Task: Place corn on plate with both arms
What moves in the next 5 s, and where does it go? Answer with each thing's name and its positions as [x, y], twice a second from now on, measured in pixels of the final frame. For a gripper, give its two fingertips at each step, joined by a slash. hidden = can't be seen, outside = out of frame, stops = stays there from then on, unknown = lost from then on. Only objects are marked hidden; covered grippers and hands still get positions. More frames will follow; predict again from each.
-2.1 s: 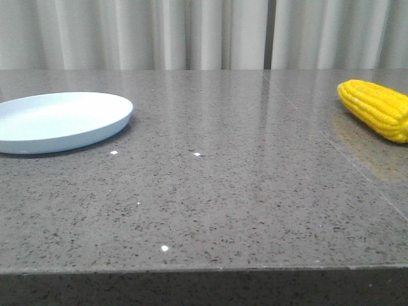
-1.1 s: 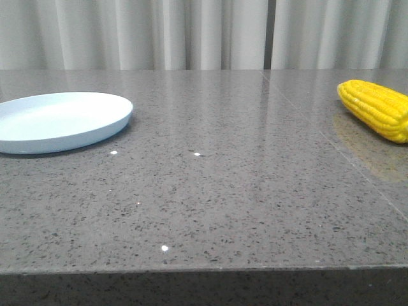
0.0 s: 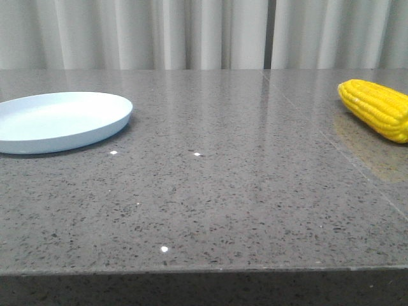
light blue plate: [56, 122] [56, 122] [56, 122] [56, 122] [60, 122] [67, 120] [78, 111] [115, 103] [177, 110] [178, 127] [178, 128]
robot's left gripper: outside outside outside outside outside/[25, 95] outside/[17, 107] [6, 110]/[8, 110] [52, 36]/[53, 36] [110, 87]/[111, 87] [107, 106]/[119, 103] [33, 32]/[50, 28]

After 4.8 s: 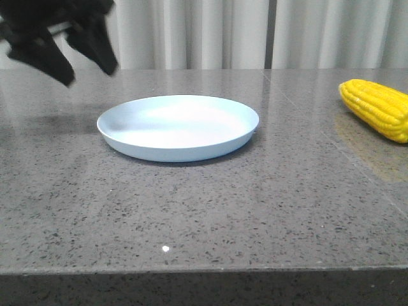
yellow corn cob: [381, 111] [381, 111] [381, 111] [381, 111] [381, 111] [381, 111] [381, 111] [377, 93] [295, 37] [204, 102] [199, 107]
robot's left gripper: [73, 74]/[105, 67] outside outside outside outside stops
robot's right gripper: outside outside outside outside outside outside [367, 89]/outside [358, 89]/[389, 93] [268, 32]/[302, 37] [187, 96]/[221, 99] [170, 108]/[218, 116]

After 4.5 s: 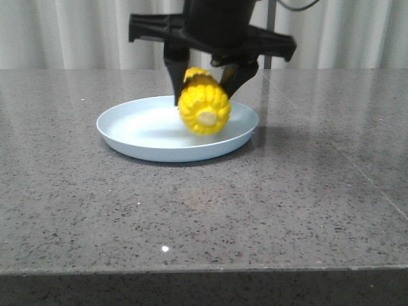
yellow corn cob: [203, 103] [199, 107] [195, 112] [193, 115] stops
robot's right gripper: [187, 96]/[221, 100] [169, 108]/[218, 115] [222, 28]/[271, 42] [341, 24]/[341, 24] outside outside outside stops

